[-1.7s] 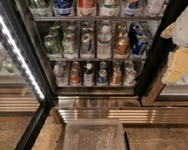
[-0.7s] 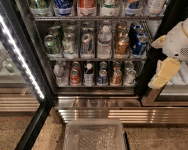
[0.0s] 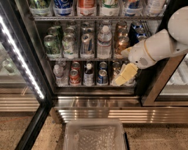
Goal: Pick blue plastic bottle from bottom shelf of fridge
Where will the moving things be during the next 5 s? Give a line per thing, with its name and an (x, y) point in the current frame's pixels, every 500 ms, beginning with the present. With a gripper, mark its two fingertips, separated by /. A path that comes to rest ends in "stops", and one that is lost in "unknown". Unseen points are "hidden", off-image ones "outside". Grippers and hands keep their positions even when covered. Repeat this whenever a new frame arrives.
yellow-fingered robot gripper: (121, 53)/(112, 84) (123, 52)/(114, 84) (121, 60)/(111, 90) (117, 71)/(104, 96) (108, 80)/(95, 100) (107, 81)/(94, 101) (102, 81)/(91, 100) (96, 81)/(87, 99) (96, 82)/(87, 100) (96, 81)/(86, 101) (93, 77)/(84, 98)

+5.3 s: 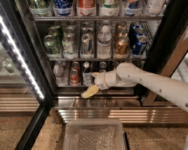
blue-labeled plastic bottle: (88, 74) (86, 75) (88, 75) (89, 75) (89, 75) (88, 75) (88, 75) (87, 75) (86, 76) (85, 76) (84, 76)
yellow-fingered robot gripper: (91, 74)/(82, 96) (90, 74)/(82, 91) (94, 72)/(84, 90) (96, 71)/(86, 89) (95, 71)/(85, 88) (93, 71)/(82, 88) (93, 70)/(81, 87) (91, 71)/(79, 88) (90, 71)/(77, 89) (89, 72)/(79, 85) (89, 72)/(80, 81)

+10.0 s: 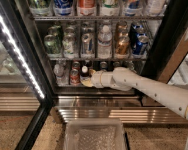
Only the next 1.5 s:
blue-labeled plastic bottle: (85, 76) (83, 79) (83, 80) (84, 81)
yellow-fingered robot gripper: (90, 71)/(80, 81) (87, 73)/(79, 84) (87, 74)/(79, 86) (88, 74)/(80, 87)

